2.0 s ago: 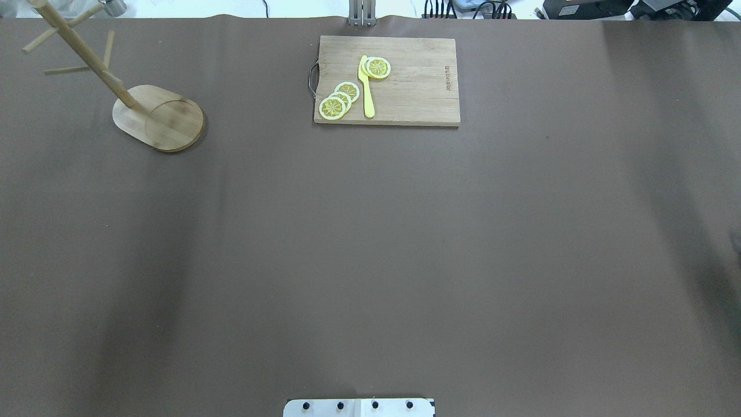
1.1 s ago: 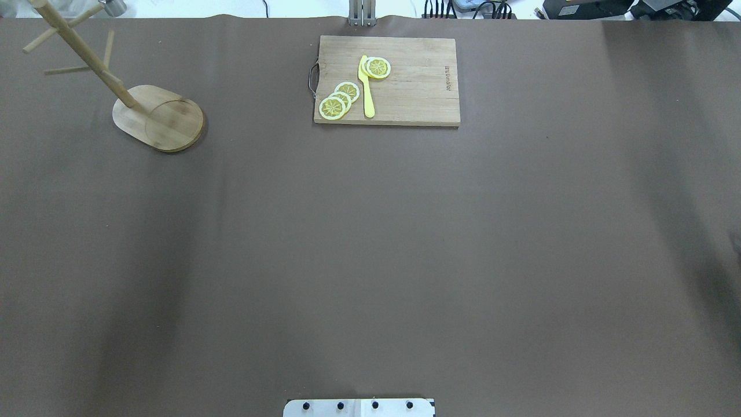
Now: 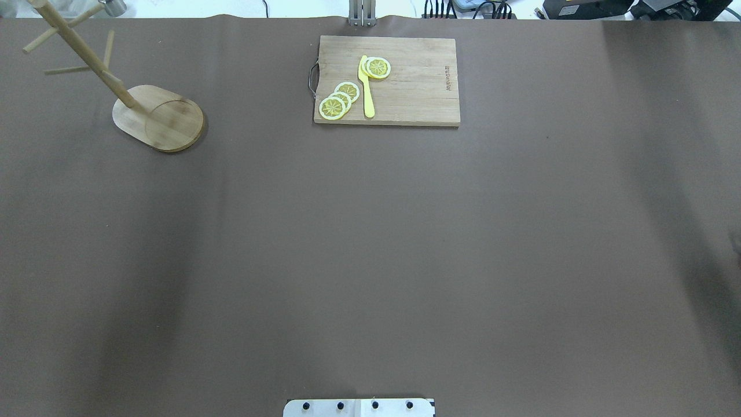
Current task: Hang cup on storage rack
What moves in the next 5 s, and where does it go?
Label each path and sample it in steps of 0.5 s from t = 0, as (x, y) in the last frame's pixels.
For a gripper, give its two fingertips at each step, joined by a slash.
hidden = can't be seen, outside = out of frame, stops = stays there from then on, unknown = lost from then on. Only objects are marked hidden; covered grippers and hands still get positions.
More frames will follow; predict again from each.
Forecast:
blue-grey cup: hidden hidden hidden hidden hidden hidden hidden hidden (738, 231) (730, 164) (720, 72)

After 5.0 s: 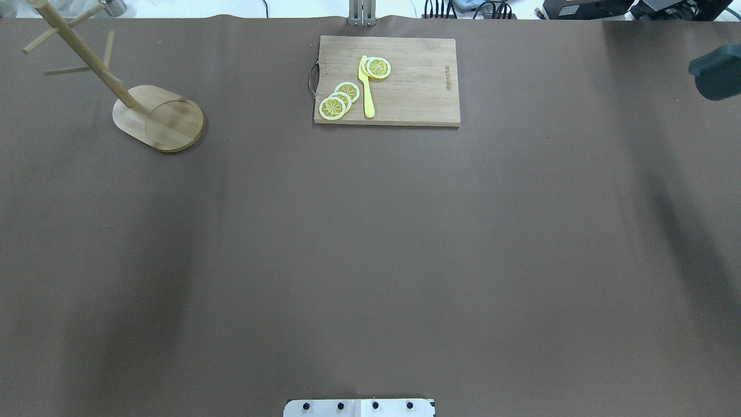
blue-grey cup: (720, 72) (591, 69) (437, 126) (393, 179) (369, 209) (358, 209) (366, 207) stops
robot's left gripper: outside outside outside outside outside outside outside outside outside (129, 82)/(168, 100) (222, 149)/(259, 166)
robot's right gripper: outside (603, 53)/(604, 52) (460, 114)/(462, 113) (408, 168)/(409, 167) (385, 191)/(386, 190) (367, 197)/(380, 179) (350, 188)/(378, 155) (385, 160)/(417, 134) (480, 141)/(515, 124) (540, 120)/(580, 111) (542, 117)/(582, 115)

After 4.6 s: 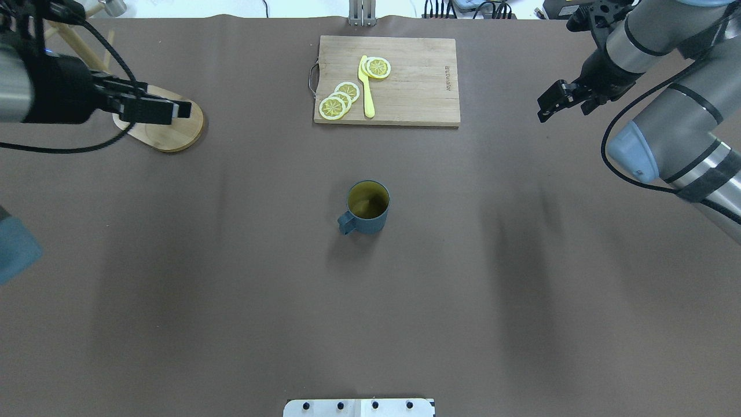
blue-grey cup: (366, 207) (366, 207) (366, 207) (366, 207) (366, 203) (367, 199) (368, 193) (372, 185) (376, 177) (328, 120) (279, 62)
robot's left gripper: (147, 92)/(187, 110) (231, 159)/(268, 176) (281, 212)/(320, 230) (314, 221)/(350, 239) (329, 223)/(358, 240) (328, 204)/(357, 219) (330, 194)/(358, 209) (349, 202)/(373, 216) (362, 195)/(370, 199) (330, 119)/(337, 120) (284, 66)/(287, 62)
robot's right gripper: (542, 118)/(582, 111) (540, 116)/(581, 115) (531, 109)/(572, 110) (525, 105)/(567, 105) (523, 103)/(564, 103) (521, 103)/(563, 104) (519, 106)/(560, 106) (519, 109)/(560, 109) (519, 109)/(560, 109) (517, 108)/(558, 108) (510, 109)/(551, 109)

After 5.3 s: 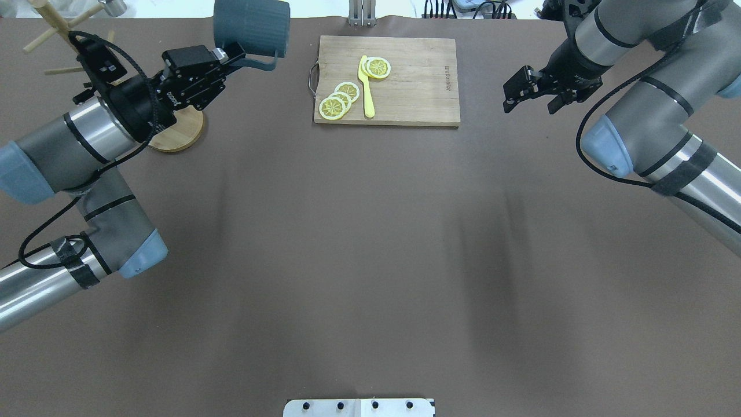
blue-grey cup: (251, 29) (204, 18) (157, 7) (128, 2) (125, 2) (119, 6) (111, 12) (104, 19) (104, 22) stops
robot's left gripper: (244, 55)/(242, 49) (187, 27)/(179, 18) (151, 2)/outside outside outside outside (109, 18)/(97, 9) (102, 31)/(90, 22) (101, 38)/(89, 29) (113, 57)/(62, 20) (91, 53)/(30, 13)

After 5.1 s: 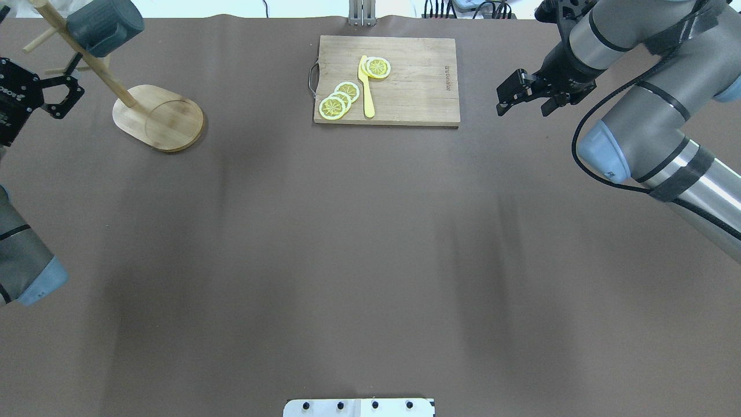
robot's left gripper: (77, 51)/(10, 9) (29, 1)/outside outside outside outside outside outside outside outside outside outside
robot's right gripper: (501, 112)/(542, 112) (501, 114)/(542, 114) (504, 116)/(545, 116) (507, 118)/(548, 118) (507, 119)/(548, 119) (507, 119)/(548, 119) (506, 119)/(546, 119) (526, 107)/(567, 109) (616, 96)/(659, 100) (726, 131)/outside outside

